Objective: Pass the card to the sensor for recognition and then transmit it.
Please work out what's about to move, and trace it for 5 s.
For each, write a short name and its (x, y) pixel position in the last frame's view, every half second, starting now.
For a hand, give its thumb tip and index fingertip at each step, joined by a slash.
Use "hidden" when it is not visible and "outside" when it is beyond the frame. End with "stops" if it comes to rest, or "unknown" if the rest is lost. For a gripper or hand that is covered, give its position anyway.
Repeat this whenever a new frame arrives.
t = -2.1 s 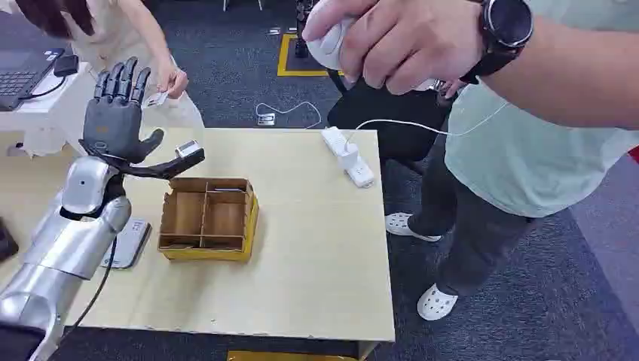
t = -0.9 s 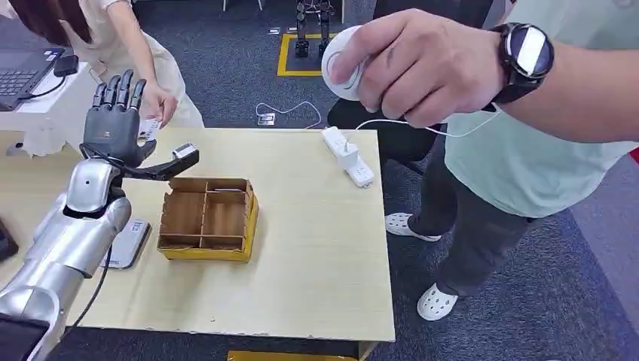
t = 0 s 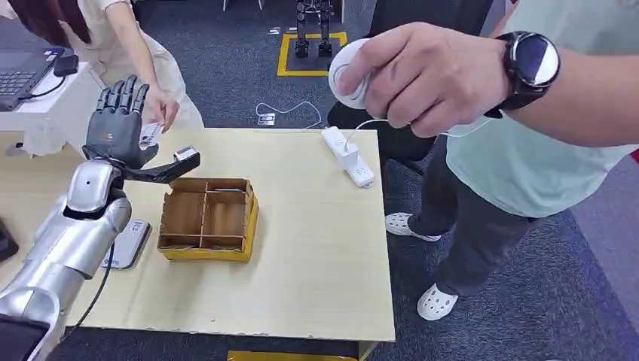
robot hand: (156, 147)/(146, 85) (157, 148)/(147, 87) (158, 149)/(148, 89) (158, 151)/(149, 90) (160, 151)/(149, 91) (161, 152)/(150, 92) (162, 154)/(150, 94) (164, 153)/(147, 95) (158, 151)/(147, 102) (153, 148)/(148, 108) (149, 141)/(150, 122)
human hand with watch on the right: (365, 43)/(341, 92) (365, 48)/(341, 100) (369, 52)/(344, 103) (365, 53)/(341, 102) (374, 56)/(349, 107) (374, 55)/(348, 103) (375, 50)/(342, 91) (376, 50)/(348, 96) (381, 55)/(354, 103) (386, 61)/(359, 110) (391, 63)/(364, 114)

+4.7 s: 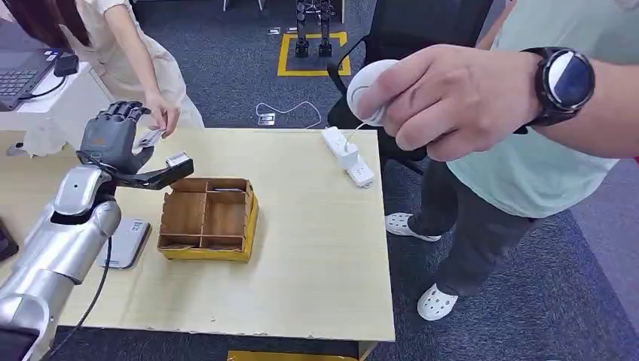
white ID card: (151, 139) (147, 135) (143, 137) (134, 160) (126, 195) (121, 215) (120, 221) (122, 223) (126, 220) (118, 209) (107, 205)
robot hand: (151, 148)/(148, 111) (148, 137)/(151, 130) (142, 139)/(142, 131) (134, 163)/(134, 155) (128, 198)/(129, 190) (123, 218)/(125, 208) (122, 224)/(123, 214) (124, 226)/(125, 216) (126, 223)/(126, 214) (117, 212)/(116, 204) (107, 208)/(104, 200)
human hand on the left: (162, 129)/(165, 137) (158, 133)/(158, 142) (160, 101)/(156, 110) (133, 104)/(135, 110) (139, 104)/(141, 111) (140, 104)/(142, 111) (141, 105)/(143, 111) (141, 105)/(143, 112) (150, 101)/(155, 107) (128, 91)/(132, 100) outside
human hand with watch on the right: (387, 63)/(361, 113) (393, 64)/(366, 116) (411, 124)/(385, 173) (439, 204)/(422, 252) (454, 256)/(446, 303) (463, 278)/(458, 318) (459, 280)/(455, 320) (448, 269)/(448, 308) (446, 266)/(450, 312) (452, 273)/(456, 323) (462, 279)/(463, 327)

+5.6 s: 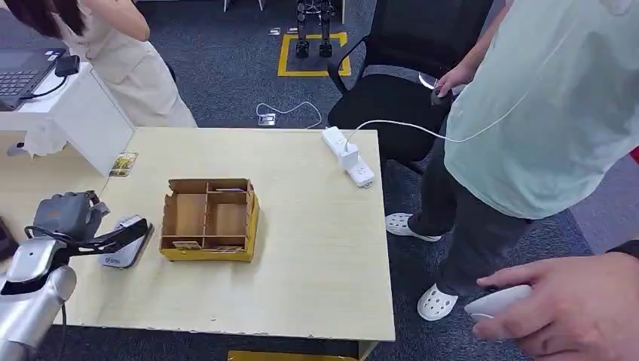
white ID card: (99, 209) (101, 225) (106, 240) (115, 248) (122, 249) (123, 230) (124, 212) (118, 166) (120, 132) (121, 125) (115, 121)
robot hand: (98, 212)/(96, 203) (97, 228)/(98, 218) (104, 243)/(106, 233) (114, 252)/(116, 243) (123, 254)/(124, 244) (122, 235)/(122, 226) (121, 217)/(120, 208) (116, 170)/(113, 162) (119, 136)/(116, 128) (120, 131)/(117, 119) (116, 132)/(111, 112)
human hand on the left: outside outside (127, 72)/(137, 78) (146, 77)/(157, 83) (144, 80)/(154, 86) (138, 79)/(147, 85) (132, 78)/(140, 85) (119, 85)/(133, 102) (118, 101)/(136, 127) (120, 109)/(131, 133) (118, 112)/(115, 128)
human hand with watch on the right: (478, 282)/(475, 330) (489, 268)/(479, 309) (481, 261)/(472, 295) (470, 260)/(462, 291) (462, 256)/(453, 284) (430, 212)/(416, 241) (397, 169)/(379, 199) (348, 104)/(324, 133) (314, 54)/(287, 82) (313, 65)/(284, 95) (321, 103)/(289, 137)

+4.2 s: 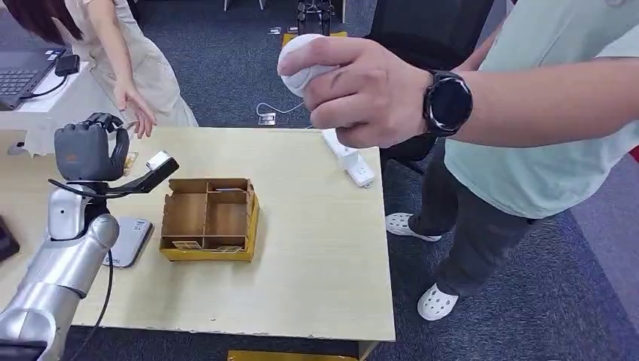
white ID card: (125, 127) (119, 123) (113, 120) (96, 68) (68, 57) (58, 64) stops
robot hand: (123, 131)/(120, 124) (119, 132)/(114, 117) (115, 133)/(109, 110) (123, 157)/(121, 111) (111, 172)/(131, 122) (107, 209)/(135, 152) (121, 235)/(152, 180) (141, 245)/(175, 193) (162, 255)/(198, 206) (166, 259)/(199, 211) (169, 262)/(200, 212)
human hand on the left: (122, 108)/(140, 137) (119, 110)/(124, 131) (117, 113)/(109, 126) (107, 62)/(104, 73) (81, 44)/(75, 54) (70, 45)/(61, 50) (90, 58)/(83, 61) (120, 82)/(119, 87) (150, 106)/(155, 113) (145, 108)/(150, 115) (145, 108)/(150, 116)
human hand with watch on the right: (308, 42)/(281, 69) (316, 80)/(286, 112) (324, 119)/(292, 155) (429, 55)/(399, 91) (505, 38)/(484, 72) (529, 55)/(507, 87) (522, 58)/(500, 88) (509, 65)/(489, 95) (497, 72)/(477, 101) (488, 84)/(469, 114) (491, 78)/(471, 108)
human hand without watch on the right: outside outside (440, 84)/(444, 92) (434, 83)/(439, 93) (431, 83)/(435, 93) (429, 84)/(434, 94) (427, 83)/(432, 93) stops

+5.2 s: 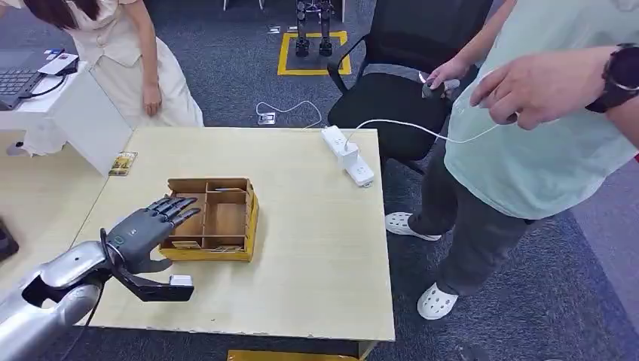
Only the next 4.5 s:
yellow printed card: (186, 244) (186, 244) (186, 244) (186, 244) (181, 232) (172, 211) (152, 177) (130, 146) (122, 130) (129, 121)
robot hand: (171, 262)/(200, 210) (169, 262)/(199, 210) (169, 265)/(199, 214) (172, 266)/(197, 224) (172, 248)/(189, 219) (168, 220)/(176, 203) (153, 182)/(156, 172) (129, 144)/(129, 133) (124, 135)/(122, 124) (128, 137)/(125, 112)
human hand on the left: (146, 108)/(151, 116) (145, 108)/(151, 116) (145, 108)/(151, 116) (145, 107)/(151, 115) (145, 106)/(150, 114) (146, 105)/(150, 113) (146, 88)/(147, 97) (128, 76)/(138, 99) (122, 108)/(130, 126) (135, 114)/(134, 121)
human hand with watch on the right: (492, 75)/(472, 104) (490, 81)/(471, 111) (490, 87)/(471, 116) (492, 90)/(475, 119) (490, 66)/(474, 93) (485, 25)/(468, 49) (445, 16)/(426, 46) (381, 46)/(358, 90) (372, 51)/(349, 98) (377, 41)/(349, 87)

